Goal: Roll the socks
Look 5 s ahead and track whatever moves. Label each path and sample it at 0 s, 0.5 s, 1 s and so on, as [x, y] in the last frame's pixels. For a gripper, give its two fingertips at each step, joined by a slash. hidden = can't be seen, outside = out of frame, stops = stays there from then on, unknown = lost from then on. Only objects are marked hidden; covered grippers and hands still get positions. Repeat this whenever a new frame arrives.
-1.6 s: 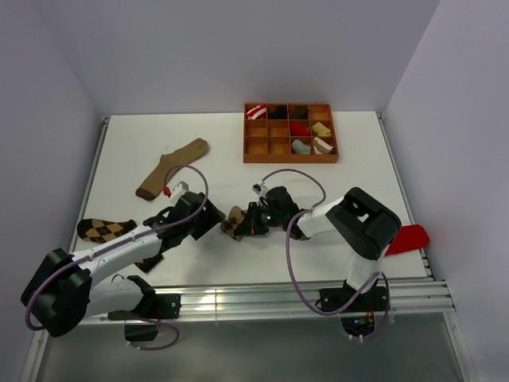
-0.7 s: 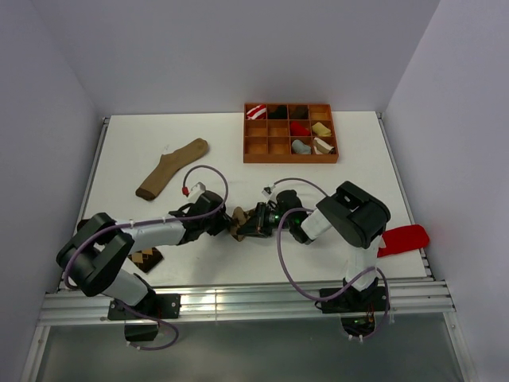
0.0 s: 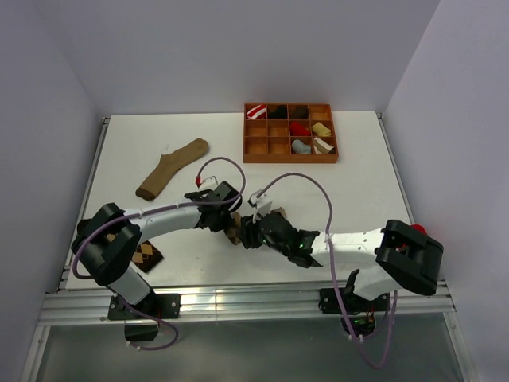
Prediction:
robot's left gripper: [225, 226]/[228, 224] [224, 227]/[228, 226] [223, 227]/[227, 225] [211, 235]/[220, 228] [211, 228]/[223, 214] [216, 232]/[229, 220] [225, 230]/[237, 221] [223, 229]/[236, 219] [231, 209]/[245, 205] [240, 217]/[240, 216] [237, 218]/[237, 218]
robot's right gripper: [236, 232]/[246, 226] [226, 242]/[236, 233] [233, 238]/[233, 238] [230, 238]/[230, 238] [237, 235]/[237, 235] [245, 234]/[245, 234] stops

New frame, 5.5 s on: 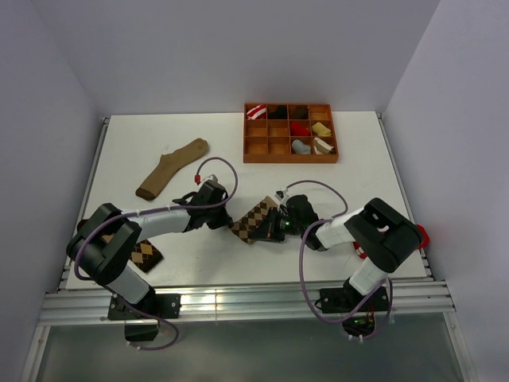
robot's left gripper: [231, 221]/[231, 221] [219, 219]/[235, 211] [213, 222]/[228, 212] [218, 237]/[232, 227] [228, 227]/[233, 224] [231, 225]/[234, 222] [234, 223]/[238, 222] [237, 223]/[241, 222] [231, 225]/[235, 224] [215, 234]/[221, 231] [210, 224]/[223, 210]
robot's right gripper: [251, 236]/[251, 236] [247, 238]/[247, 238] [245, 237]/[245, 237] [244, 236]/[244, 236] [243, 235]/[243, 235] [245, 230]/[253, 229] [245, 235]/[257, 227] [234, 236]/[247, 226] [239, 233]/[240, 232] [228, 238]/[228, 238] [240, 230]/[240, 230]

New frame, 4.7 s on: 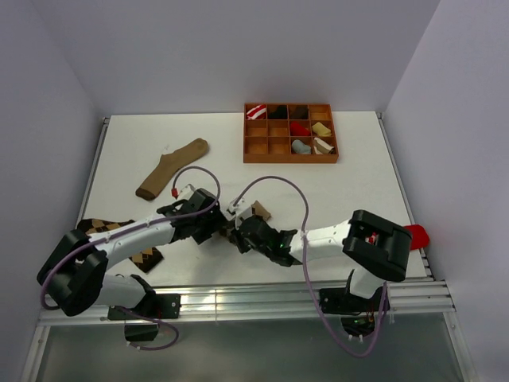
brown argyle sock: [246, 221] [248, 220] [255, 220] [257, 218] [258, 219] [258, 221] [262, 220] [250, 222] [239, 229] [241, 227] [243, 228]
robot's left gripper: [211, 234]/[226, 222] [210, 226]/[223, 213] [224, 229]/[238, 219] [232, 225]/[245, 217] [240, 220]/[248, 215] [241, 220]/[250, 215] [241, 221]/[250, 216] [226, 226]/[235, 220] [210, 231]/[225, 220] [212, 228]/[225, 216] [221, 232]/[234, 223]
robot's right gripper: [233, 235]/[233, 235] [246, 230]/[246, 230] [252, 229]/[252, 229] [254, 228]/[254, 228] [255, 224]/[258, 226] [256, 223]/[267, 220] [247, 230]/[260, 224] [239, 231]/[244, 229] [231, 237]/[235, 235] [241, 233]/[244, 234] [241, 236]/[243, 237]

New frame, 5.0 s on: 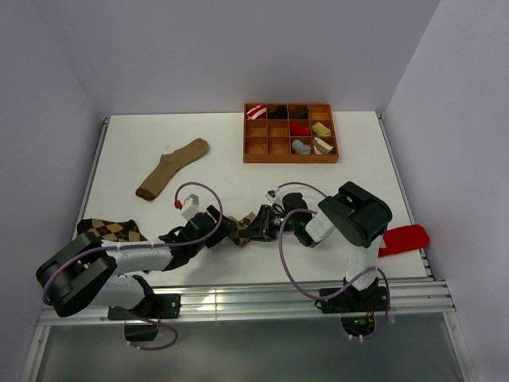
robot's left gripper: [222, 231]/[235, 222] [231, 226]/[236, 223] [230, 225]/[236, 223] [230, 226]/[236, 224] [226, 225]/[231, 222] [211, 231]/[225, 220] [216, 228]/[228, 218] [221, 229]/[234, 221] [226, 226]/[240, 217] [228, 225]/[238, 218] [231, 222]/[239, 217]
robot's right gripper: [241, 236]/[243, 237] [244, 233]/[250, 235] [241, 238]/[254, 229] [233, 244]/[246, 232] [239, 237]/[239, 237] [239, 234]/[239, 234] [244, 231]/[244, 231] [244, 231]/[244, 231] [243, 231]/[243, 231] [242, 231]/[242, 232] [244, 230]/[255, 226]

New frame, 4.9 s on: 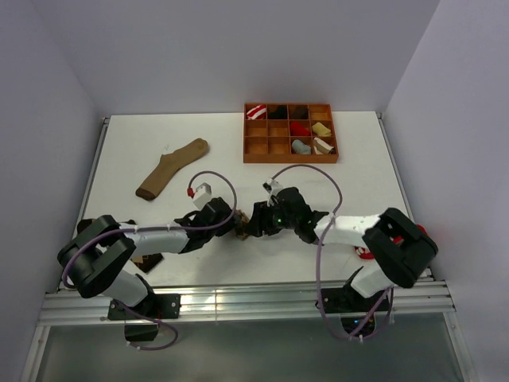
robot's left gripper: [231, 222]/[239, 217] [232, 222]/[241, 218] [235, 222]/[243, 218] [234, 222]/[245, 217] [227, 225]/[241, 217] [231, 223]/[242, 217] [239, 219]/[248, 214] [240, 218]/[248, 215] [238, 217]/[248, 214] [217, 213]/[234, 205] [210, 226]/[224, 214]
robot's right gripper: [244, 230]/[255, 227] [241, 237]/[255, 227] [239, 240]/[253, 228] [246, 236]/[246, 236] [248, 236]/[248, 236] [249, 236]/[249, 236] [246, 234]/[258, 226] [240, 225]/[253, 213] [245, 225]/[250, 221] [243, 223]/[246, 222] [238, 223]/[240, 222]

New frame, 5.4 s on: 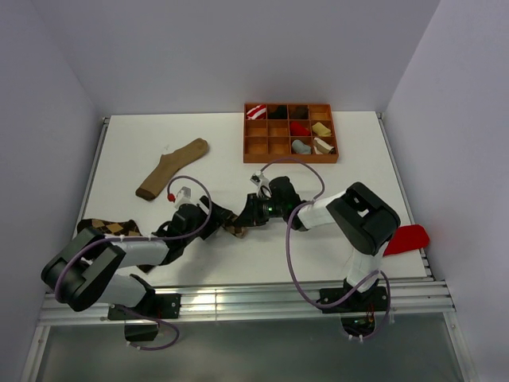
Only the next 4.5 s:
brown argyle sock: [234, 224] [234, 224] [235, 224] [231, 224] [227, 222] [225, 222] [236, 229] [259, 181] [270, 154] [278, 138]
robot's left gripper: [218, 223]/[231, 212] [222, 221]/[232, 212] [224, 219]/[234, 212] [223, 218]/[234, 212] [223, 218]/[234, 212] [223, 217]/[233, 210] [210, 209]/[227, 198] [165, 165]/[186, 149] [133, 179]/[159, 168] [125, 183]/[153, 172]
robot's right gripper: [235, 224]/[237, 224] [236, 224]/[238, 224] [242, 219]/[255, 213] [233, 236]/[247, 219] [232, 236]/[244, 219] [232, 231]/[239, 222] [239, 234]/[244, 229] [261, 194]/[267, 190] [282, 138]/[289, 135] [282, 147]/[287, 143]

